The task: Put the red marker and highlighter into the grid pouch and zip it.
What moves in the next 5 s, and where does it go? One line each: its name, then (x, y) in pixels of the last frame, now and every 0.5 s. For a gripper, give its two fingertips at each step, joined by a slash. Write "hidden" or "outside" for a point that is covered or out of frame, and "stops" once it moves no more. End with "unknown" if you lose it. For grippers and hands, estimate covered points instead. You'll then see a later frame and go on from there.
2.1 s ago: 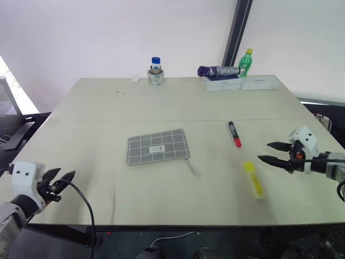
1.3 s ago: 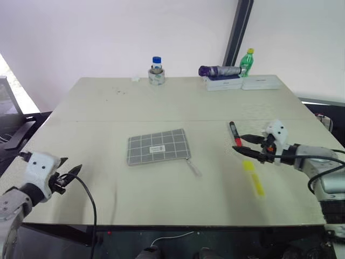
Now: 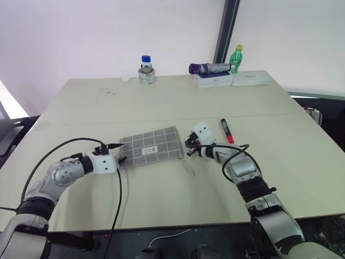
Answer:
gray grid zipper pouch: (151, 147) (149, 147) (150, 147) (149, 148) (149, 148) (150, 148) (152, 147) (154, 148) (153, 151) (152, 155) (151, 155)
left gripper: (124, 144)/(127, 156) (125, 145)/(128, 158) (123, 146)/(125, 159) (118, 148)/(120, 162) (114, 149)/(116, 165) (119, 143)/(118, 167) (125, 151)/(123, 166) (132, 162)/(130, 167) (136, 160)/(134, 171) (140, 159)/(138, 174) (140, 158)/(138, 173)

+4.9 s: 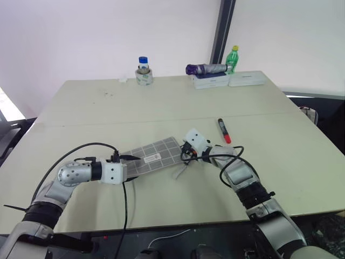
gray grid zipper pouch: (151, 156) (149, 147) (151, 140) (156, 139) (160, 138) (169, 138) (176, 135) (163, 127) (161, 128) (164, 130) (167, 131)
black marker with red cap: (225, 131) (225, 131) hidden hidden (225, 131) (225, 131) (229, 132) hidden (229, 132) (222, 131) (214, 130)
left gripper: (141, 159)/(139, 176) (134, 153)/(134, 157) (140, 144)/(142, 146) (144, 143)/(147, 145) (148, 143)/(151, 144) (158, 143)/(160, 145) (163, 142)/(165, 145) (150, 138)/(152, 140) (148, 139)/(150, 141) (151, 139)/(153, 141) (155, 140)/(157, 142)
right gripper: (181, 147)/(187, 141) (196, 132)/(202, 127) (192, 133)/(205, 122) (186, 132)/(195, 125) (179, 131)/(184, 127) (161, 146)/(164, 143) (151, 154)/(153, 151) (188, 133)/(197, 122) (223, 137)/(234, 129) (220, 137)/(228, 131) (215, 136)/(220, 131)

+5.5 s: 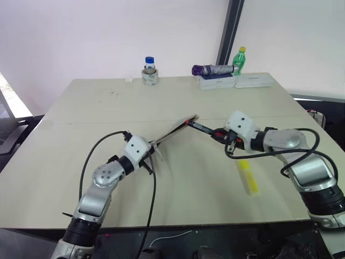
gray grid zipper pouch: (171, 133) (180, 142) (180, 143) (182, 142) (184, 138) (188, 140) (190, 141) (193, 143) (196, 144) (195, 142) (192, 140)
black marker with red cap: (205, 129) (195, 141) (185, 147) (187, 140) (191, 135) (196, 137) (198, 139) (200, 140) (202, 141) (201, 139) (199, 136)
yellow highlighter: (247, 176) (247, 176) (247, 176) (248, 177) (252, 177) (251, 168) (237, 147) (224, 146) (212, 144) (215, 153) (230, 168)
left gripper: (158, 140)/(161, 142) (165, 144)/(166, 147) (166, 151)/(167, 154) (167, 147)/(169, 150) (168, 142)/(170, 145) (172, 144)/(174, 146) (175, 145)/(176, 148) (177, 146)/(179, 149) (180, 147)/(181, 150) (179, 146)/(180, 149) (175, 144)/(177, 147)
right gripper: (210, 135)/(213, 131) (205, 145)/(206, 140) (192, 146)/(192, 139) (206, 144)/(209, 127) (247, 174)/(257, 165) (251, 174)/(258, 167) (239, 155)/(244, 146) (226, 151)/(229, 143) (213, 148)/(214, 141) (214, 152)/(215, 142) (227, 160)/(232, 145)

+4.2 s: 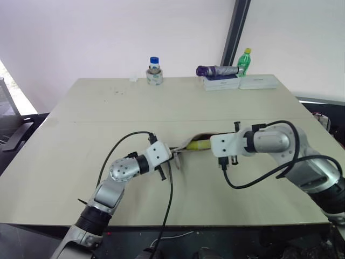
gray grid zipper pouch: (197, 144) (194, 141) (191, 139) (188, 139) (185, 142) (185, 142) (189, 143) (193, 146) (199, 144) stops
black marker with red cap: (202, 140) (200, 138) (198, 135) (196, 136) (194, 140) (193, 140) (193, 141) hidden (204, 139) (207, 138) (207, 134)
yellow highlighter: (206, 144) (221, 159) (236, 174) (245, 182) (245, 172) (237, 150) (225, 143) (219, 144) (207, 145) (205, 146) (204, 142)
left gripper: (181, 147)/(182, 151) (178, 145)/(179, 148) (174, 143)/(176, 146) (171, 143)/(172, 146) (169, 145)/(170, 148) (170, 145)/(171, 149) (174, 147)/(175, 150) (179, 150)/(179, 154) (183, 150)/(183, 154) (183, 152)/(183, 155) (182, 148)/(183, 152)
right gripper: (205, 148)/(205, 140) (219, 155)/(222, 143) (233, 163)/(238, 146) (243, 179)/(251, 161) (247, 183)/(253, 170) (243, 158)/(246, 148) (232, 149)/(234, 140) (225, 148)/(225, 141) (206, 149)/(205, 142) (202, 152)/(202, 142) (201, 152)/(204, 137)

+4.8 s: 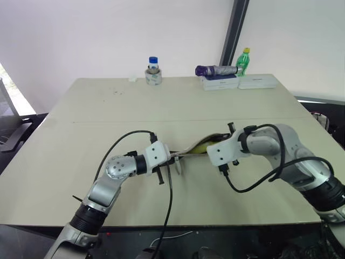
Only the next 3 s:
gray grid zipper pouch: (199, 146) (196, 137) (192, 128) (195, 120) (191, 126) (183, 139) (177, 141)
black marker with red cap: (208, 139) (205, 127) (203, 116) (206, 107) (203, 114) hidden hidden
yellow highlighter: (205, 147) (202, 133) (200, 119) (204, 111) (199, 117) hidden hidden
left gripper: (183, 152)/(183, 156) (181, 142)/(183, 145) (180, 133)/(183, 135) (185, 126)/(188, 128) (181, 131)/(184, 133) (168, 140)/(171, 143) (154, 141)/(160, 150)
right gripper: (202, 154)/(203, 141) (199, 149)/(206, 132) (196, 144)/(208, 123) (177, 140)/(191, 131) (189, 132)/(192, 129) (234, 118)/(238, 115) (222, 135)/(233, 128)

